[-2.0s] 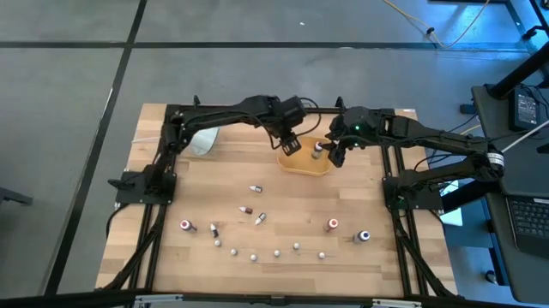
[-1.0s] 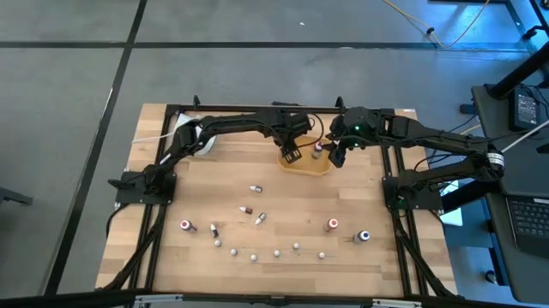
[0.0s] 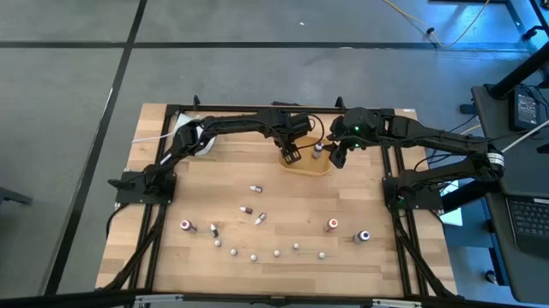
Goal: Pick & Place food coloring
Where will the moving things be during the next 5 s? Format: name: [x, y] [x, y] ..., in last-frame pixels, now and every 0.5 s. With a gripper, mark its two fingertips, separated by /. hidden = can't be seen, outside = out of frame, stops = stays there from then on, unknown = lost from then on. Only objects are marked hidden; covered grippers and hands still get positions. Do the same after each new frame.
robot's left gripper: [285, 141]/[289, 150] [291, 133]/[296, 142] [310, 145]/[312, 156] [296, 156]/[297, 168] [289, 163]/[290, 174] [286, 168]/[287, 179] stops
robot's right gripper: [323, 148]/[327, 139] [322, 156]/[325, 146] [334, 195]/[329, 183] [336, 217]/[330, 204] [330, 226]/[326, 215] [334, 226]/[331, 215] [332, 228]/[329, 217] [335, 230]/[332, 219] stops

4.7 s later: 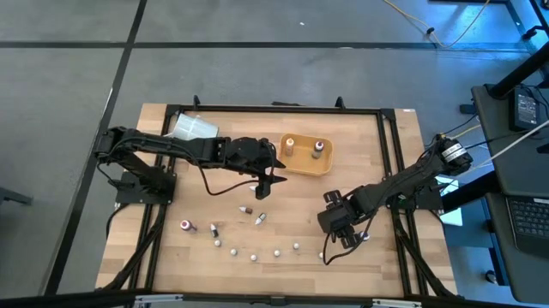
robot's right gripper: [335, 231]/[331, 220] [333, 229]/[331, 222] [333, 217]/[332, 209] [323, 166]/[324, 159] [322, 158]/[324, 152] [322, 161]/[324, 155] [320, 164]/[322, 157] [320, 163]/[323, 156] [320, 165]/[323, 155] [320, 162]/[324, 149] [323, 183]/[325, 167]

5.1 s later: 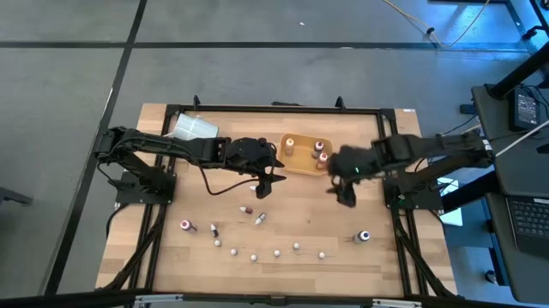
blue food coloring bottle: [361, 237] [361, 237] hidden hidden hidden hidden [331, 182] [308, 142] [305, 144] hidden hidden
robot's left gripper: [284, 167]/[286, 178] [284, 165]/[286, 176] [284, 165]/[286, 176] [284, 165]/[286, 176] [284, 161]/[286, 172] [284, 161]/[286, 172] [283, 164]/[285, 175] [290, 184]/[292, 197] stops
robot's right gripper: [328, 193]/[329, 177] [357, 224]/[367, 213] [360, 234]/[373, 225] [359, 240]/[371, 231] [362, 238]/[367, 234] [358, 232]/[363, 227] [336, 176]/[340, 169] [316, 143]/[318, 136] [309, 145]/[310, 138] [308, 149]/[308, 143] [305, 150]/[306, 142]

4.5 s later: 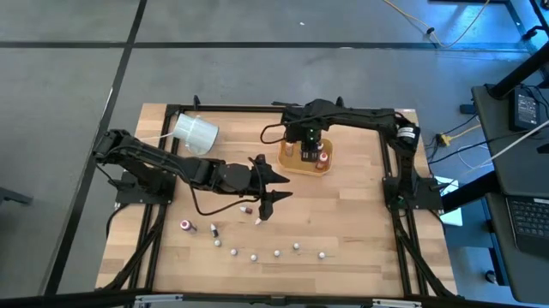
robot's left gripper: [290, 181]/[292, 193] [289, 182]/[292, 194] [289, 182]/[291, 194] [288, 184]/[290, 195] [278, 177]/[280, 190] [279, 177]/[280, 190] [279, 181]/[279, 194] [266, 174]/[268, 185] [259, 179]/[260, 189] [257, 184]/[257, 194] [257, 189]/[257, 192]
robot's right gripper: [308, 149]/[308, 143] [305, 150]/[306, 142] [305, 147]/[306, 139] [307, 136]/[309, 127] [312, 152]/[313, 141] [309, 175]/[310, 165] stops

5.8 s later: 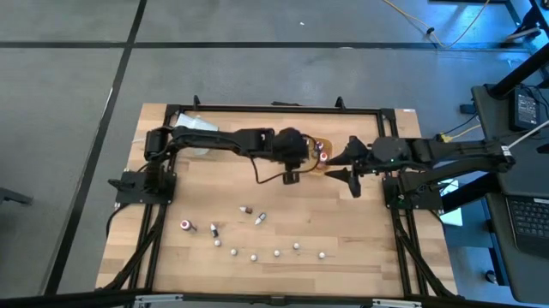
small white-capped bottle: [322, 255] [322, 255] [322, 255] [322, 255] [322, 255] hidden hidden hidden hidden hidden [323, 201]
robot's left gripper: [304, 158]/[305, 162] [302, 161]/[302, 165] [301, 157]/[302, 162] [304, 154]/[305, 159] [307, 156]/[308, 161] [299, 170]/[299, 175] [299, 171]/[299, 177] [299, 172]/[299, 177] [299, 172]/[299, 177] [299, 172]/[299, 177] [293, 178]/[293, 183]
robot's right gripper: [325, 174]/[326, 164] [327, 177]/[328, 168] [328, 179]/[330, 170] [331, 184]/[332, 175] [328, 216]/[326, 205] [329, 253]/[326, 242] [323, 258]/[320, 247] [322, 260]/[319, 250] [323, 260]/[319, 250] [322, 258]/[321, 254] [323, 215]/[323, 211]

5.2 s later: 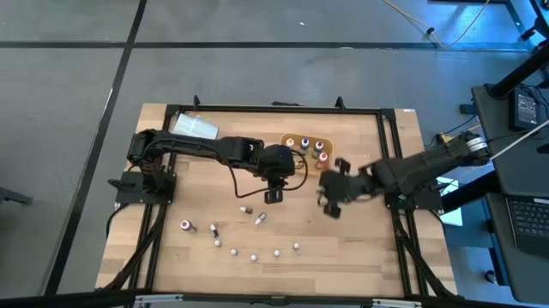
small white-capped bottle: [323, 201] [311, 171] hidden hidden hidden hidden hidden hidden hidden hidden hidden
robot's left gripper: [287, 178]/[287, 183] [281, 172]/[282, 178] [268, 183]/[269, 188] [267, 184]/[268, 189] [266, 183]/[268, 189] [253, 185]/[256, 194] [250, 196]/[253, 205] [249, 198]/[248, 208] [250, 205]/[249, 214] stops
robot's right gripper: [318, 191]/[319, 187] [305, 165]/[307, 161] [298, 162]/[299, 159] [297, 166]/[299, 162] [297, 166]/[299, 162] [297, 167]/[299, 160] [294, 166]/[296, 159] [293, 172]/[295, 165] stops

